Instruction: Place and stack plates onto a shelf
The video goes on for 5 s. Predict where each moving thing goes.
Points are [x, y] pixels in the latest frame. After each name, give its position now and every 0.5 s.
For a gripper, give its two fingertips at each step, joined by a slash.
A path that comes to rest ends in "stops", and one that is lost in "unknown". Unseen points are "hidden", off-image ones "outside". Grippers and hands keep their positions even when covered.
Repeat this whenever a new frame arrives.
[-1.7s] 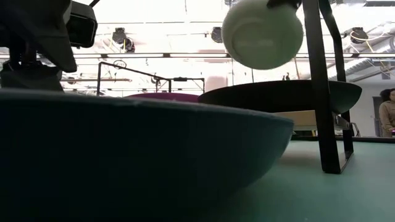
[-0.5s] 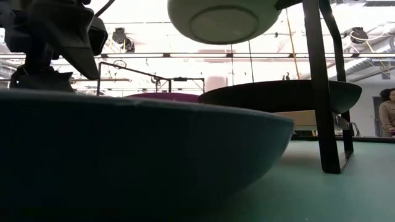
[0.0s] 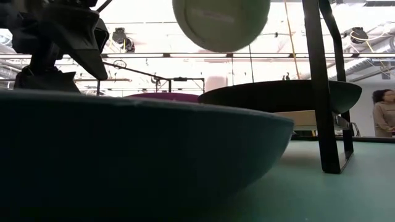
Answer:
light green plate: [221, 6] [234, 22] [251, 37] [269, 48] [275, 50] [285, 73] [293, 91] [292, 91] [289, 91] [286, 90] [282, 89]
black plate: [280, 97] [280, 97] [280, 97] [281, 93] [287, 95] [291, 101] [293, 101] [292, 101] [289, 100] [286, 100] [282, 100]
robot's left gripper: [88, 110]/[103, 79] [88, 110]/[102, 80] [87, 112]/[96, 82] [87, 112]/[93, 84] [86, 113]/[92, 84] [85, 114]/[91, 87] [83, 114]/[89, 86] [83, 115]/[87, 88] [72, 114]/[77, 84] stops
robot's right gripper: outside outside outside outside outside outside outside [388, 36]/[388, 36] [366, 98]/[366, 98] [371, 84]/[371, 84] [357, 95]/[357, 95]

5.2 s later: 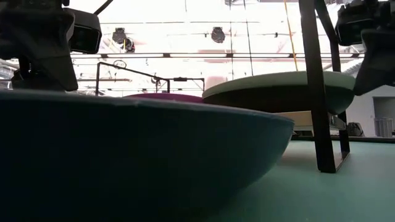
light green plate: [279, 89] [277, 88] [276, 88] [276, 88] [276, 88] [276, 88] [276, 88] [276, 88] [276, 88] [272, 88] [257, 88]
black plate: [279, 100] [277, 100] [276, 100] [276, 100] [276, 100] [276, 100] [276, 100] [276, 100] [276, 100] [272, 100] [257, 100]
dark teal plate: [127, 154] [127, 154] [127, 154] [127, 154] [123, 141] [108, 76] [102, 21] [134, 14] [169, 46] [168, 64] [163, 78]
wooden shelf with black frame: [233, 105] [233, 105] [233, 105] [233, 105] [233, 105] [233, 105] [233, 105] [233, 105] [233, 105] [230, 105] [220, 105]
robot's left gripper: [70, 117]/[73, 90] [73, 117]/[77, 91] [68, 117]/[72, 89] [35, 136]/[35, 103] [58, 160]/[59, 139] [78, 147]/[78, 146] [93, 70]/[93, 69] [124, 47]/[124, 46] [137, 68]/[137, 67] [135, 76]/[136, 75] [131, 86]/[132, 85]
robot's right gripper: [349, 88]/[349, 88] [351, 81]/[351, 81] [391, 87]/[391, 87] outside outside outside outside outside outside outside outside

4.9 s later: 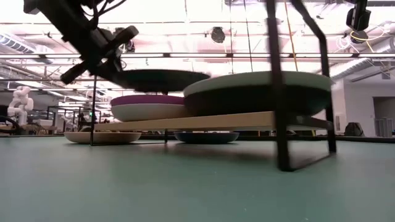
dark teal plate: [162, 81] [164, 67] [157, 87] [156, 96] [152, 99] [158, 94] [157, 97] [157, 104] stops
robot's left gripper: [130, 86]/[131, 86] [129, 84]/[130, 83] [120, 102]/[120, 101] [118, 105]/[122, 103] [115, 108]/[128, 101] [118, 102]/[135, 91] [109, 91]/[127, 82] [79, 91]/[95, 80] outside outside outside

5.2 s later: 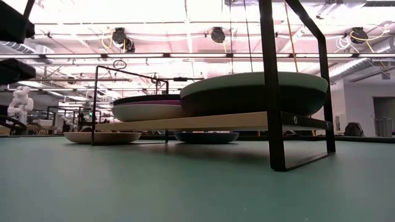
purple plate: hidden hidden hidden [9, 30] hidden hidden [159, 0] [176, 0] [205, 0] [220, 4] [227, 19]
robot's left gripper: outside outside outside outside outside outside [151, 5]/[152, 4] [154, 4]/[154, 3] outside outside outside
robot's right gripper: outside outside outside outside outside outside outside outside outside [241, 8]/[241, 8] [250, 28]/[250, 28]

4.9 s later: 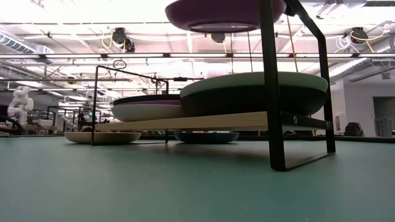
purple plate: [226, 12] [231, 43] [243, 58] [253, 71] [254, 80] stops
dark blue plate: [207, 138] [207, 138] [207, 138] [207, 138] [207, 138] [207, 138] [207, 138] [207, 138] [207, 137] [211, 136] [214, 131]
robot's left gripper: outside outside outside outside outside outside outside [151, 5]/outside [149, 8]/outside [147, 10]/outside [146, 10]/outside
robot's right gripper: [249, 22]/[249, 22] [252, 51]/[252, 51] [264, 70]/[264, 70] [266, 78]/[266, 79] [256, 70]/[259, 74] [242, 65]/[246, 68] [238, 90]/[241, 93] [234, 112]/[244, 117] [230, 126]/[241, 131] [242, 136]/[245, 138] [238, 137]/[238, 137]

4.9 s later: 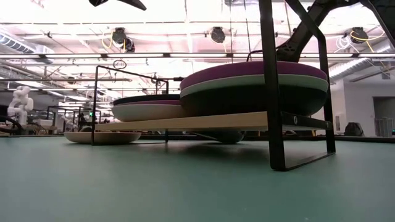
dark blue plate: [214, 131] hidden [219, 79] [232, 44] [235, 31] [237, 39] [246, 50] [254, 54] [254, 65] [258, 73] [259, 74]
robot's left gripper: [146, 10]/outside [144, 12]/outside [142, 14]/outside [144, 21]/[158, 7] [145, 29]/[159, 16] [148, 36]/[160, 25] [147, 38]/[159, 27] [147, 38]/[159, 27] [147, 38]/[159, 28] [141, 49]/[153, 39] [117, 71]/[129, 66]
robot's right gripper: [239, 138]/[240, 138] [235, 117]/[235, 117] [246, 86]/[246, 86] [254, 59]/[255, 59] [256, 51]/[256, 51] [260, 66]/[260, 66] [265, 78]/[265, 78] [272, 82]/[272, 82] [277, 95]/[278, 96] [269, 86]/[278, 95] [262, 66]/[273, 80]

